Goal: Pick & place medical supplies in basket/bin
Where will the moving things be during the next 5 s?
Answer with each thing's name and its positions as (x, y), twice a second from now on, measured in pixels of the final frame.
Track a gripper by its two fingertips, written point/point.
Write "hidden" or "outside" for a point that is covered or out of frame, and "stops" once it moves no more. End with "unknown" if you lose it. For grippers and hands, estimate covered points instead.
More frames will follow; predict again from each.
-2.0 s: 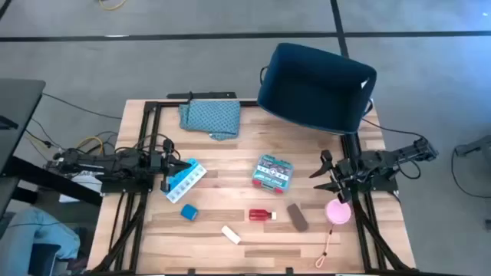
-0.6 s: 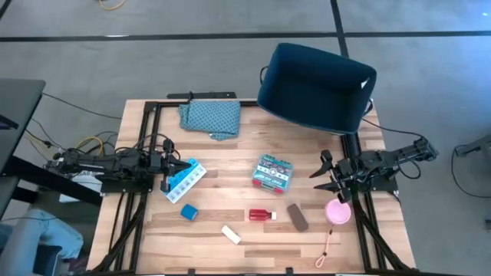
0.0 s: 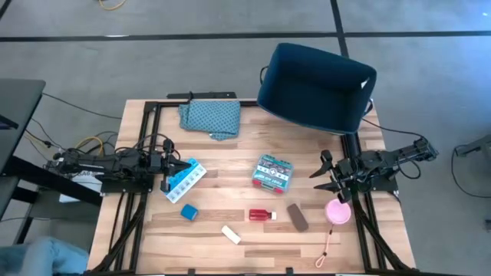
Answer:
robot's left gripper: (191, 165)/(191, 165) (191, 165)/(191, 165) (191, 165)/(191, 165) (191, 165)/(191, 165) (191, 165)/(191, 165) (191, 164)/(191, 164) (191, 160)/(191, 160) (190, 160)/(190, 160) (192, 160)/(192, 160) (189, 148)/(189, 148) (187, 148)/(188, 152)
robot's right gripper: (313, 187)/(309, 178) (313, 187)/(309, 178) (313, 187)/(309, 178) (313, 187)/(309, 178) (313, 187)/(309, 178) (313, 187)/(310, 177) (314, 184)/(310, 175) (315, 168)/(313, 159) (313, 154)/(313, 147) (309, 151)/(311, 145) (313, 155)/(312, 147)

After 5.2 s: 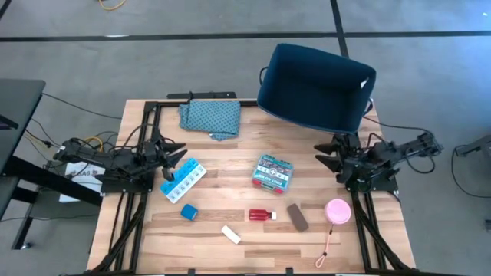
clear jar with pink lid and strap: (337, 212) (337, 212) (337, 212) (337, 212) (334, 211) (330, 209) (326, 207) stops
robot's left gripper: (186, 144)/(187, 149) (181, 138)/(183, 144) (165, 130)/(165, 138) (170, 124)/(172, 131) (171, 124)/(173, 131) (172, 124)/(174, 131) (173, 125)/(176, 133) stops
robot's right gripper: (315, 156)/(314, 147) (307, 179)/(305, 167) (293, 205)/(296, 196) (300, 215)/(306, 208) (296, 218)/(303, 212) (292, 222)/(295, 219) (295, 224)/(296, 222) (295, 212)/(296, 209) (317, 121)/(319, 119) (322, 96)/(326, 94) (308, 106)/(314, 101)

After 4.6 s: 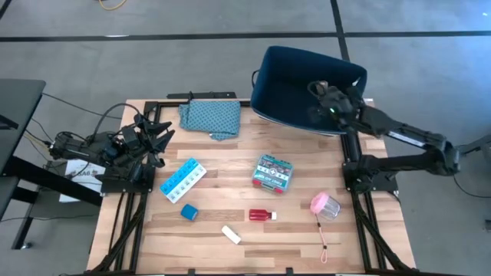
brown rectangular pad: hidden hidden (304, 107) (304, 107) (303, 107) (297, 109) (292, 110) stops
clear jar with pink lid and strap: (325, 206) (325, 206) (325, 206) (325, 206) (325, 206) (325, 206) (325, 206) (325, 206) (319, 209) (304, 216) (288, 223)
navy fabric basket with white stripes: (308, 91) (308, 91) (308, 91) (308, 91) (307, 91) (300, 93) (295, 94) stops
robot's left gripper: (172, 123)/(175, 130) (176, 127)/(179, 134) (177, 128)/(180, 135) stops
robot's right gripper: (321, 95)/(325, 93) (307, 105)/(314, 100) (304, 97)/(312, 90) (308, 146)/(314, 137) (326, 220)/(332, 210) (322, 252)/(330, 245) (323, 248)/(332, 244) (318, 231)/(326, 228) (314, 226)/(320, 224) (328, 219)/(328, 219) (302, 219)/(302, 219)

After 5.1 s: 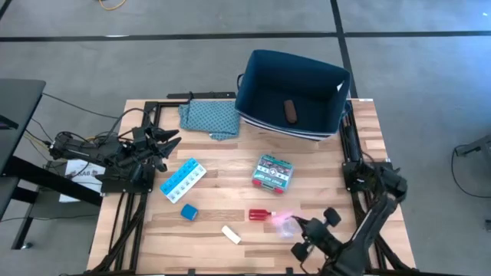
clear jar with pink lid and strap: (285, 224) (308, 169) (317, 130) (317, 106) (311, 111) (313, 118) stops
robot's left gripper: (180, 131)/(182, 137) (180, 131)/(182, 137) (180, 131)/(182, 138) (180, 130)/(182, 137) (181, 132)/(184, 139) (182, 136)/(185, 142) (187, 145)/(189, 150) (200, 169)/(200, 174) (212, 195)/(211, 195) (228, 223)/(227, 225) (237, 235)/(233, 243)
robot's right gripper: (296, 217)/(297, 217) (305, 144)/(305, 144) (335, 82)/(335, 82) (315, 81)/(315, 81) (312, 93)/(313, 92) (313, 92)/(317, 86) (310, 91)/(315, 85) (305, 119)/(309, 112) (295, 148)/(298, 140) (285, 165)/(287, 157) (284, 175)/(286, 167)

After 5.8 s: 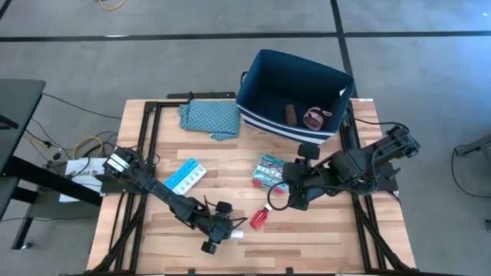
small white box: (232, 234) (236, 231) (268, 154) (280, 85) (277, 84) hidden hidden hidden hidden hidden hidden
robot's left gripper: (230, 229)/(227, 237) (235, 228)/(234, 230) (273, 147)/(273, 150) (276, 81)/(277, 83) (273, 84)/(274, 91) (277, 77)/(280, 84) (267, 88)/(270, 97) (260, 104)/(263, 113) (266, 105)/(269, 114) (272, 112)/(275, 121) (270, 128)/(271, 137)
robot's right gripper: (286, 179)/(288, 171) (288, 181)/(290, 173) (305, 164)/(308, 156) (309, 142)/(313, 135) (308, 142)/(313, 135) (303, 148)/(307, 141) (308, 160)/(311, 153) (310, 159)/(313, 152) (310, 164)/(314, 157) (312, 172)/(315, 165) (316, 198)/(317, 190)

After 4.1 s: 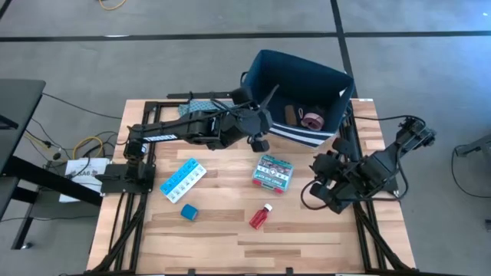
robot's left gripper: (267, 106)/(270, 115) (273, 114)/(276, 123) (266, 135)/(266, 144) (235, 139)/(235, 148) (211, 121)/(213, 130) (203, 152)/(205, 159) (204, 166)/(206, 174) stops
robot's right gripper: (310, 165)/(314, 158) (313, 174)/(316, 167) (314, 204)/(315, 196) (292, 208)/(294, 199) (282, 217)/(284, 206) (271, 224)/(270, 212) (270, 214)/(267, 203) (272, 212)/(267, 203) (267, 212)/(262, 203) (268, 215)/(264, 207) (269, 221)/(266, 212)

